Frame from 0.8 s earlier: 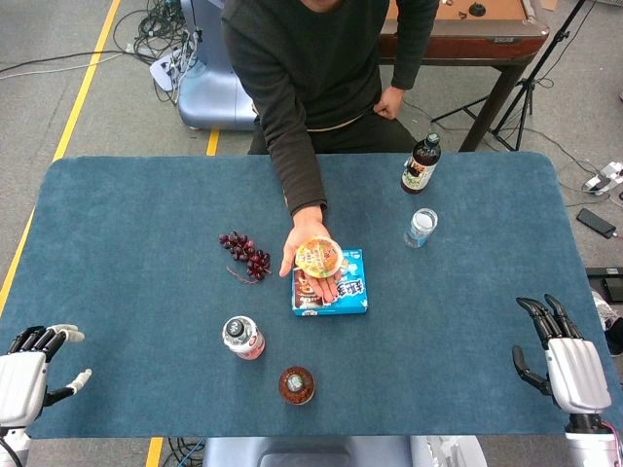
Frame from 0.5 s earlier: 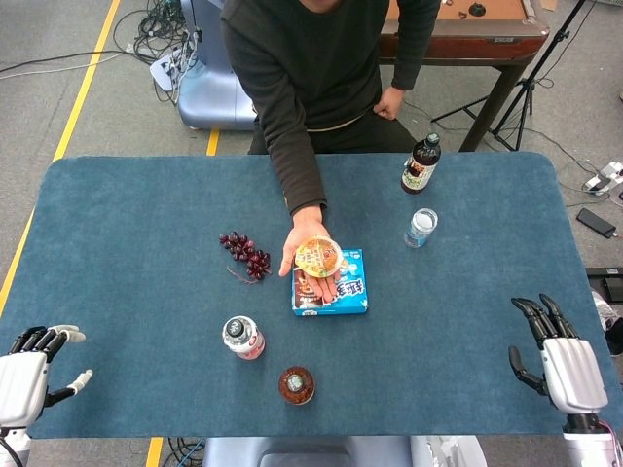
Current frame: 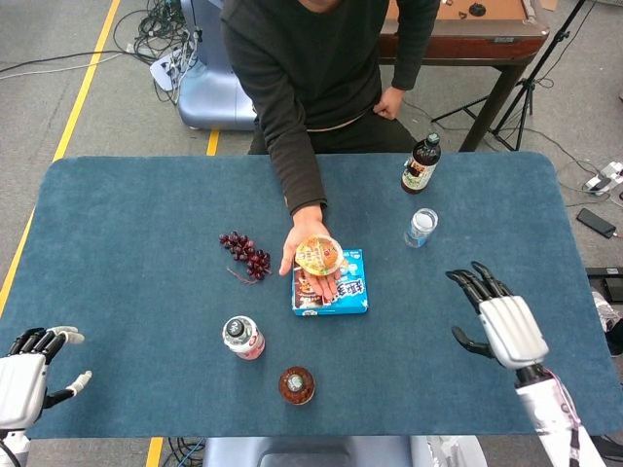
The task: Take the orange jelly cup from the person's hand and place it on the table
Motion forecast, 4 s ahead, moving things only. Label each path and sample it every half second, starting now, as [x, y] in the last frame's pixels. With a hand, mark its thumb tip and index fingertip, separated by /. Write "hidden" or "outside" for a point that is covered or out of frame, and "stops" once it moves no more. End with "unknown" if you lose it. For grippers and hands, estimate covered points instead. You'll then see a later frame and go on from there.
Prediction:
orange jelly cup: [319, 256] [319, 255] [318, 256] [318, 257] [330, 254] [377, 259] [412, 267] stops
right robot hand: [454, 328]/[447, 273] [389, 305]/[378, 245] [335, 286]/[319, 225] [315, 278]/[299, 232] [325, 274]/[311, 234] [370, 278]/[360, 241] [404, 285]/[397, 250] [409, 293]/[399, 244] [424, 286]/[415, 236]

